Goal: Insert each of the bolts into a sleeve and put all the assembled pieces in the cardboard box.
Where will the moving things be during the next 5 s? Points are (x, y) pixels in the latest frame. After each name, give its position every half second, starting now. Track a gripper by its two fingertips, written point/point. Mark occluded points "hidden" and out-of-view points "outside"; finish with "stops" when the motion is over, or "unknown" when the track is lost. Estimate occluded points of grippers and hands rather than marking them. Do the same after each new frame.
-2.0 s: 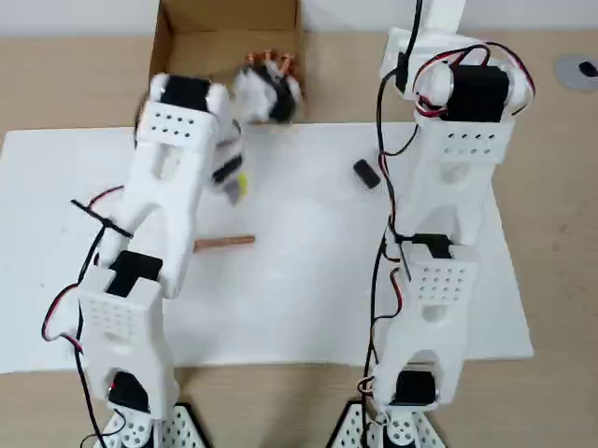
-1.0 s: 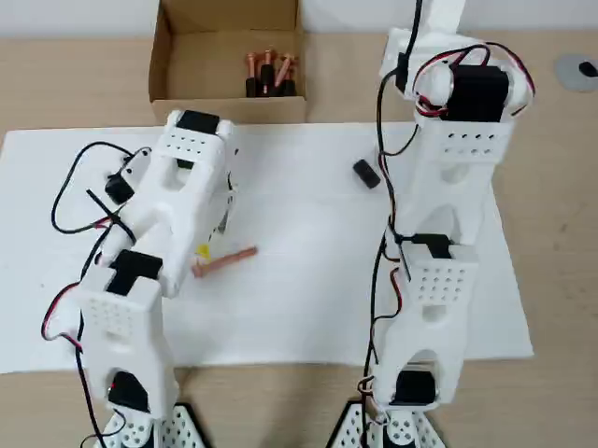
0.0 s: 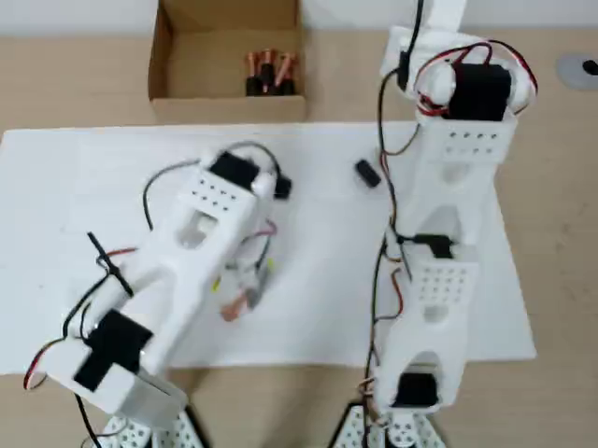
copper bolt: (245, 292) (245, 292) (245, 292) (245, 292) (242, 275) (212, 201) (140, 174) (143, 175) (154, 224) (156, 236) (157, 235)
left gripper: (214, 293)/(252, 309) (210, 305)/(238, 330) (216, 306)/(242, 331) (224, 304)/(247, 324) (225, 284)/(237, 294) (198, 215)/(213, 218) (148, 202)/(165, 183) (162, 182)/(163, 167) (171, 230)/(172, 217) (173, 241)/(173, 228) (173, 244)/(194, 208)

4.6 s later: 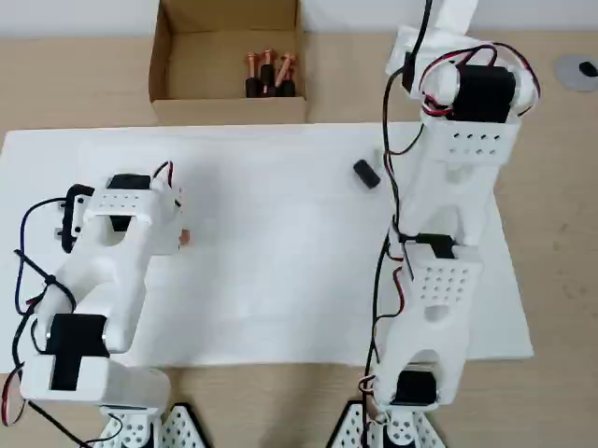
copper bolt: (156, 238) (158, 234) (159, 231) (159, 231) (159, 231) (159, 231) (159, 231) (158, 230) (156, 222) (154, 214) (154, 208)
left gripper: (173, 244)/(174, 231) (173, 244)/(199, 203) (162, 240)/(210, 179) (117, 227)/(178, 184) (128, 243)/(175, 231) (117, 254)/(161, 254) (117, 258)/(159, 266) (133, 248)/(170, 260) (142, 236)/(176, 245) (151, 224)/(181, 230) (150, 206)/(174, 209)
right gripper: (432, 78)/(446, 80) (432, 78)/(446, 80) (432, 79)/(446, 80) (427, 84)/(442, 85) (397, 108)/(413, 107) (388, 134)/(408, 127) (385, 145)/(409, 138) (389, 144)/(415, 138) (389, 142)/(416, 136) stops

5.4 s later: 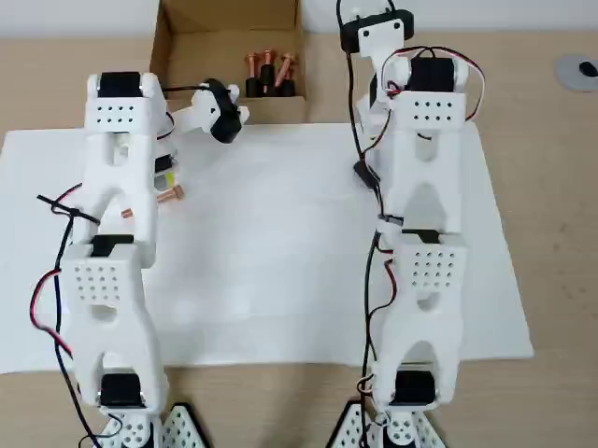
copper bolt: (153, 203) (153, 203) (153, 203) (153, 203) (153, 203) (142, 185) hidden hidden hidden hidden hidden
left gripper: (149, 190)/(168, 191) (136, 210)/(162, 218) (143, 204)/(172, 212) (151, 199)/(181, 210) (160, 195)/(182, 210) (155, 175)/(165, 184) (162, 136)/(170, 142) (173, 108)/(182, 113) (178, 142)/(189, 146) (186, 187)/(197, 190) (163, 206)/(179, 211)
right gripper: (391, 140)/(418, 133) (392, 139)/(419, 132) (392, 139)/(419, 133) (397, 140)/(424, 134) (400, 140)/(427, 134) (401, 140)/(428, 134) (386, 146)/(414, 139) (372, 155)/(401, 146) (363, 167)/(392, 153) (351, 172)/(377, 155) (350, 173)/(377, 155)

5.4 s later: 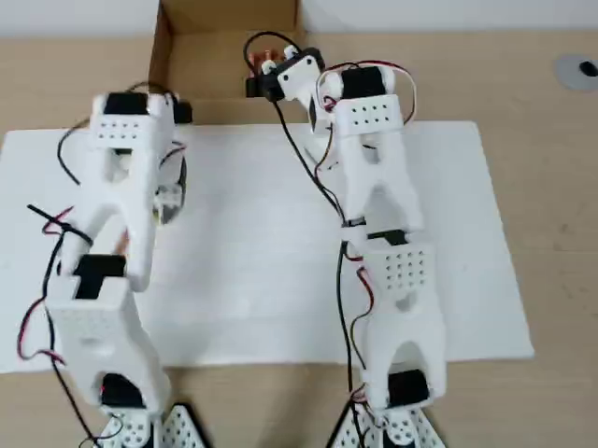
copper bolt: (120, 248) (7, 323) hidden hidden hidden hidden hidden hidden hidden hidden (149, 238)
left gripper: (145, 219)/(164, 225) (133, 196)/(154, 197) (86, 220)/(105, 217) (63, 247)/(80, 245) (73, 247)/(88, 244) (103, 252)/(117, 248) (106, 254)/(120, 250) (107, 255)/(121, 252) (107, 256)/(121, 254) (116, 254)/(131, 253) (143, 254)/(159, 255)
right gripper: (350, 173)/(377, 155) (343, 175)/(368, 155) (332, 179)/(357, 158) (329, 180)/(353, 159) (336, 181)/(360, 160) (370, 187)/(392, 167) (372, 187)/(392, 167) (374, 187)/(390, 168) (378, 186)/(389, 171) (386, 183)/(397, 169) (402, 179)/(412, 166)

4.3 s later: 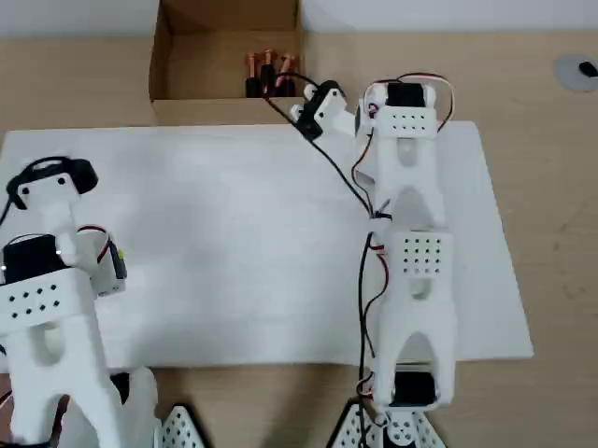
copper bolt: hidden (149, 238) (166, 231) (181, 226) (183, 226) (183, 226) (183, 226) (182, 216) (181, 206) (180, 196) (123, 171)
left gripper: (106, 254)/(120, 253) (132, 254)/(148, 254) (145, 225)/(161, 221) (162, 197)/(188, 192) (171, 198)/(204, 192) (167, 209)/(202, 200) (163, 219)/(200, 208) (167, 204)/(196, 197) (171, 189)/(192, 185) (175, 174)/(188, 174) (112, 163)/(132, 157)
right gripper: (380, 185)/(391, 171) (396, 181)/(406, 167) (410, 160)/(421, 148) (416, 141)/(429, 131) (420, 135)/(435, 126) (426, 132)/(441, 124) (433, 129)/(448, 122) (441, 122)/(457, 116) (449, 116)/(466, 110) (458, 109)/(475, 104) (429, 158)/(452, 150)

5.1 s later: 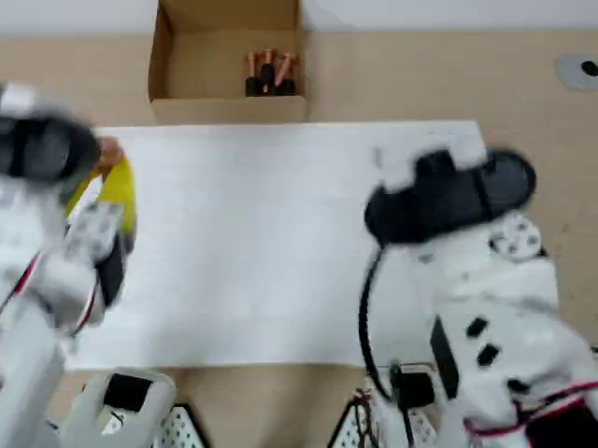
copper bolt: (111, 166) (99, 147) (130, 154) (177, 186) (205, 198) (212, 197) (222, 196) (225, 211) (237, 220) (253, 202) (255, 110)
black sleeve: (435, 165) (314, 200) (244, 232) (237, 233) (234, 237) (235, 237) (235, 240) (238, 240) (245, 233) (253, 203) (256, 114)
left gripper: (100, 161)/(121, 154) (83, 135)/(109, 131) (109, 136)/(140, 130) (150, 163)/(180, 158) (179, 171)/(208, 168) (190, 169)/(217, 168) (202, 166)/(229, 169) (204, 184)/(231, 187) (196, 204)/(225, 210) (169, 217)/(202, 225) (104, 215)/(132, 219)
right gripper: (423, 168)/(448, 160) (304, 203)/(323, 189) (229, 235)/(251, 216) (223, 237)/(244, 216) (220, 243)/(239, 219) (220, 243)/(239, 219) (222, 246)/(240, 220) (226, 244)/(243, 219) (231, 235)/(252, 211) (238, 204)/(264, 181) (238, 112)/(270, 92)

